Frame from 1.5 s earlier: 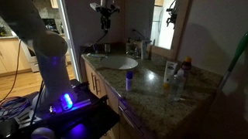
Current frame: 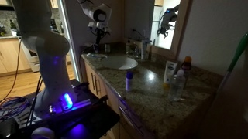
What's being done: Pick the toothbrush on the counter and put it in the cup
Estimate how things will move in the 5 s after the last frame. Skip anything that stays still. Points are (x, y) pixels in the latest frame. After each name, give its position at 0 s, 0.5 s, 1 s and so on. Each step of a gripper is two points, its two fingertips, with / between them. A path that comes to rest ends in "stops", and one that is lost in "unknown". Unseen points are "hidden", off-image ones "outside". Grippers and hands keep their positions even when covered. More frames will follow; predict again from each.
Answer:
white and blue toothbrush: (98, 56) (98, 56) (98, 56) (98, 56) (98, 56) (98, 56) (99, 56) (101, 52) (105, 42) (108, 32) (109, 34)
gripper: (97, 47)/(97, 43) (101, 55)/(103, 51) (101, 57)/(103, 53) (104, 59)/(105, 54) (103, 60)/(105, 56) (104, 60)/(105, 57) (105, 59)/(105, 59) (109, 53)/(109, 53) (107, 31)/(107, 31) (112, 28)/(112, 28) (114, 29)/(114, 29)

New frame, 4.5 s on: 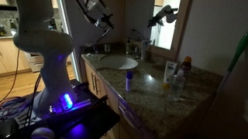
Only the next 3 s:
white and blue toothbrush: (108, 31) (109, 34) (110, 35) (111, 37) (110, 40) (109, 43) (109, 45)
gripper: (113, 28)/(112, 28) (114, 29)/(114, 29) (114, 31)/(114, 31) (114, 33)/(114, 33) (114, 35)/(113, 35) (113, 40)/(111, 39) (110, 44)/(107, 41)

